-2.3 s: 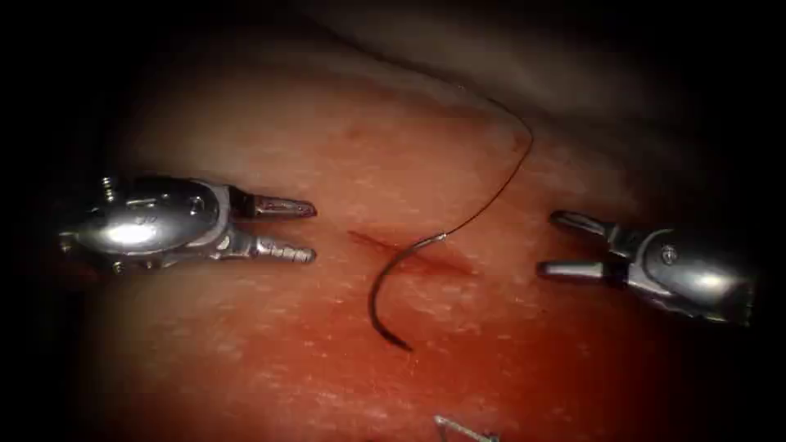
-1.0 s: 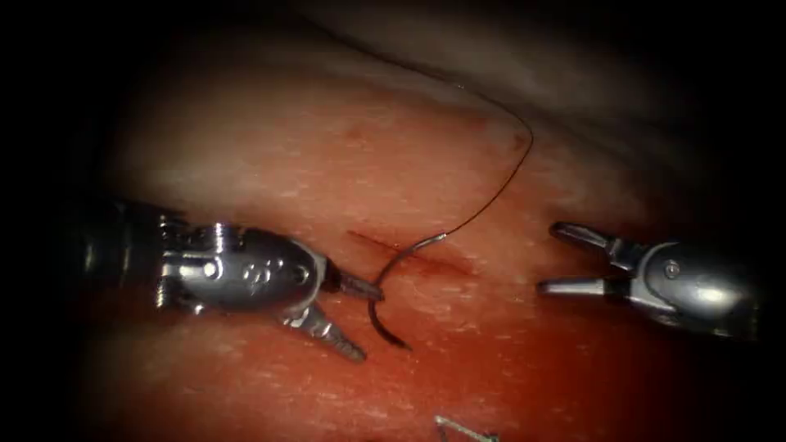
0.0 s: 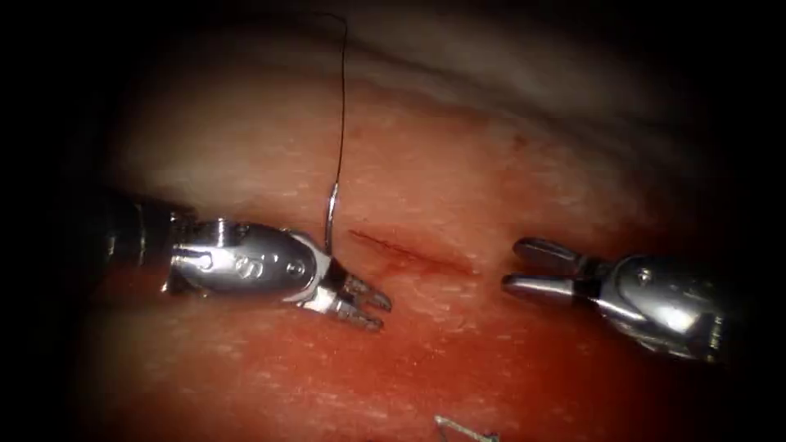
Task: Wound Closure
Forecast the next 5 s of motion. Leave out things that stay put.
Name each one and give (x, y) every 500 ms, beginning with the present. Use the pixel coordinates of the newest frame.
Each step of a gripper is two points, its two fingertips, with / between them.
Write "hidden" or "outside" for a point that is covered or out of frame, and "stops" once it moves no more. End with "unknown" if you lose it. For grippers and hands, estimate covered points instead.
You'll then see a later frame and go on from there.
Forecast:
curved suture needle: (330, 243) (355, 255) (364, 269) (368, 275) (374, 284) (379, 293) (386, 288) (411, 260) (459, 212) (458, 188) (422, 181)
black suture thread: (338, 68) (411, 59) (429, 68) (432, 71) (441, 76) (451, 80) (460, 79) (486, 74) (528, 64) (491, 72) (401, 95)
left gripper: (391, 306)/(382, 327) (379, 340)/(368, 357) (386, 355)/(375, 370) (392, 362)/(379, 376) (395, 371)/(384, 386) (399, 382)/(388, 395) (415, 349)/(389, 402) (407, 338)/(374, 414) (396, 283)/(379, 334) (389, 255)/(384, 281) (379, 270)/(375, 289)
right gripper: (513, 247)/(502, 282) (400, 227)/(387, 252) (375, 231)/(361, 263) (387, 235)/(375, 271) (391, 235)/(379, 266) (366, 231)/(351, 249) (369, 230)/(361, 242) (401, 185)/(395, 197) (458, 126)/(450, 141) (457, 107)/(447, 123) (415, 108)/(404, 126)

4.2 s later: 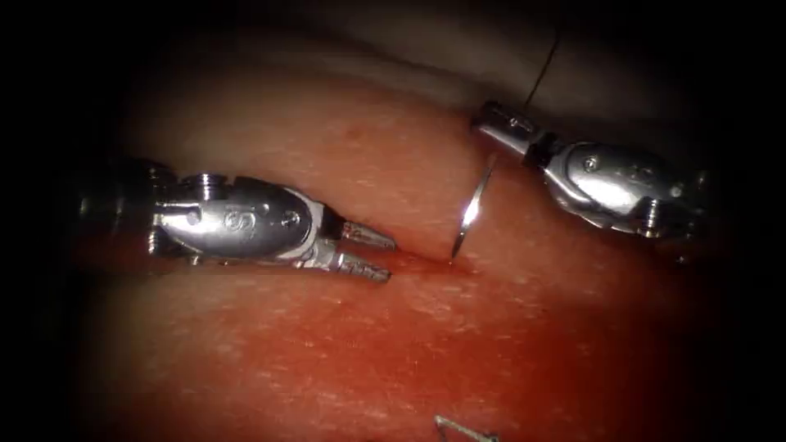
curved suture needle: (480, 193) (444, 186) (408, 178) (392, 184) (377, 202) (369, 232) (375, 253) (378, 253) (385, 252) (385, 252) (379, 258)
black suture thread: (545, 59) (455, 81) (365, 104) (291, 153) (258, 208) (262, 198) (286, 137) (325, 109) (386, 88) (377, 92) (306, 123)
left gripper: (395, 246)/(389, 276) (385, 261)/(381, 284) (375, 276)/(372, 293) (366, 282)/(364, 294) (362, 282)/(360, 293) (357, 283)/(354, 296) (353, 285)/(351, 297) stops
right gripper: (483, 107)/(473, 122) (440, 108)/(430, 125) (398, 109)/(387, 128) (376, 122)/(366, 141) (358, 145)/(350, 164) (346, 174)/(337, 194) (348, 190)/(336, 212) (356, 194)/(344, 216) (374, 193)/(362, 214) (375, 197)/(365, 218) (362, 207)/(353, 227)

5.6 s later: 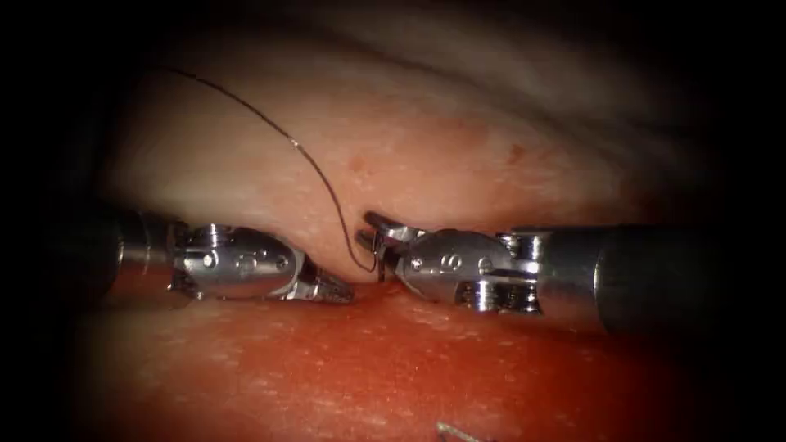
curved suture needle: (381, 266) (375, 268) (378, 268) (389, 254) (399, 241) (409, 227) (404, 209) (395, 200) (387, 196) stops
black suture thread: (295, 147) (268, 176) (290, 152) (332, 128) (373, 105) (415, 81) (413, 80) (411, 75) (411, 68) (427, 66) (430, 61)
left gripper: (355, 291)/(351, 301) (351, 293)/(349, 303) (351, 295)/(349, 304) (361, 298)/(359, 308) (372, 302)/(368, 312) (382, 306)/(378, 316) (383, 310)/(380, 319) (380, 310)/(378, 320) (375, 308)/(372, 318) stops
right gripper: (366, 216)/(357, 237) (359, 222)/(350, 243) (366, 225)/(356, 244) (375, 212)/(366, 232) (384, 199)/(375, 219) (393, 187)/(384, 206) (387, 171)/(380, 192) (380, 159)/(373, 177) (376, 145)/(370, 160) (383, 140)/(377, 156) (383, 131)/(377, 146)

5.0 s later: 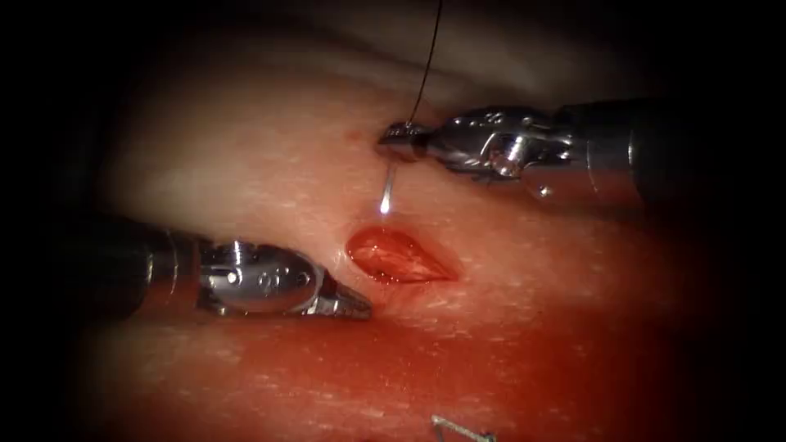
curved suture needle: (388, 194) (390, 197) (392, 200) (393, 206) (391, 226) (390, 245) (392, 245) (394, 245) (380, 255) (371, 241) (371, 209)
black suture thread: (430, 61) (430, 63) (430, 64) (426, 67) (405, 76) (385, 85) (392, 82) (405, 80) (387, 86) (389, 97) (412, 111)
left gripper: (371, 308)/(368, 318) (370, 308)/(368, 318) (369, 308)/(367, 318) (368, 307)/(365, 317) (365, 302)/(363, 315) (362, 297)/(360, 312) (392, 281)/(384, 317) (422, 276)/(407, 320) (423, 290)/(415, 318) (414, 281)/(412, 303) (407, 255)/(404, 279)
right gripper: (383, 131)/(377, 146) (382, 138)/(377, 150) (381, 144)/(376, 155) (380, 153)/(376, 163) (378, 175)/(374, 185) (376, 197)/(373, 207) (411, 178)/(407, 201) (437, 157)/(430, 189) (447, 170)/(442, 204) (450, 182)/(447, 214) (444, 187)/(444, 214)

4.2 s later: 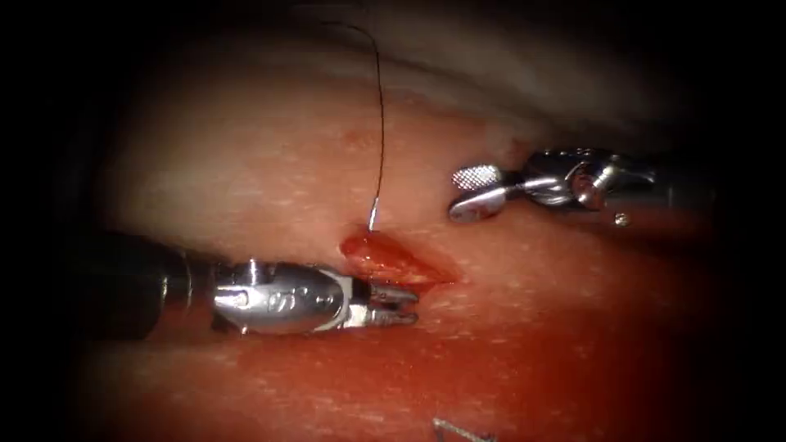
curved suture needle: (371, 260) (371, 228) (371, 196) (371, 163) (395, 211) (400, 224) (414, 226) (431, 233) (429, 230) (427, 226) (409, 217)
black suture thread: (375, 88) (398, 102) (421, 116) (445, 130) (468, 145) (473, 147) (479, 142) (484, 141) (479, 139) stops
left gripper: (419, 297)/(418, 318) (411, 271)/(409, 293) (404, 245)/(400, 269) (397, 219)/(392, 244) (417, 271)/(413, 295) (421, 286)/(417, 314) (425, 252)/(420, 328) (372, 247)/(360, 322) (387, 251)/(381, 280) (393, 249)/(390, 258) (387, 249)/(383, 258)
right gripper: (453, 179)/(450, 215) (447, 184)/(446, 214) (442, 189)/(442, 213) (436, 194)/(438, 212) (387, 200)/(390, 214) (379, 197)/(379, 207) (394, 194)/(393, 201) (426, 172)/(422, 185) (431, 163)/(424, 179) (436, 149)/(428, 167) (413, 142)/(404, 161)

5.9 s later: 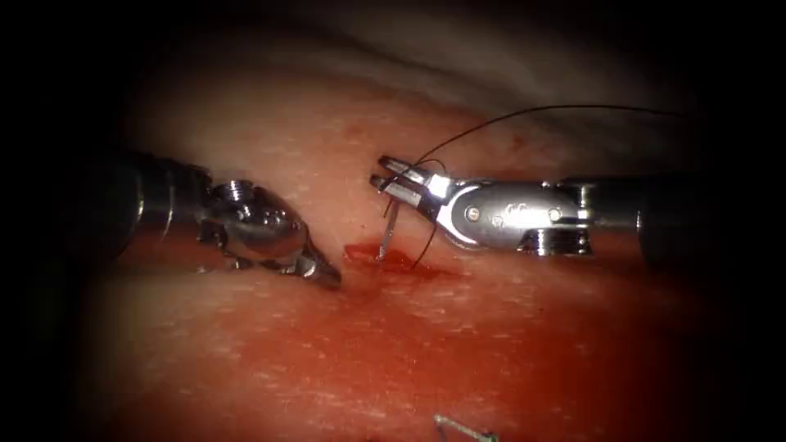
curved suture needle: (391, 221) (391, 228) (387, 230) (384, 231) (379, 236) (373, 243) (370, 252) (366, 260) (372, 256) (379, 254) (381, 249)
black suture thread: (479, 155) (479, 163) (477, 157) (475, 151) (471, 149) (464, 147) (458, 147) (452, 147) (458, 144) stops
left gripper: (341, 279)/(338, 289) (371, 313)/(367, 323) (366, 320)/(362, 330) (361, 328)/(356, 338) (353, 329)/(348, 338) (344, 333)/(339, 341) (345, 328)/(340, 339) (346, 324)/(341, 336) (334, 304)/(331, 316) (341, 284)/(333, 310) (356, 276)/(343, 317)
right gripper: (379, 160)/(371, 179) (379, 176)/(371, 196) (381, 171)/(373, 191) (383, 167)/(375, 185) (375, 173)/(368, 189) (366, 182)/(361, 195) (355, 212)/(351, 222) (344, 243)/(341, 249) (376, 228)/(371, 253) (406, 247)/(401, 290) (414, 271)/(410, 319)

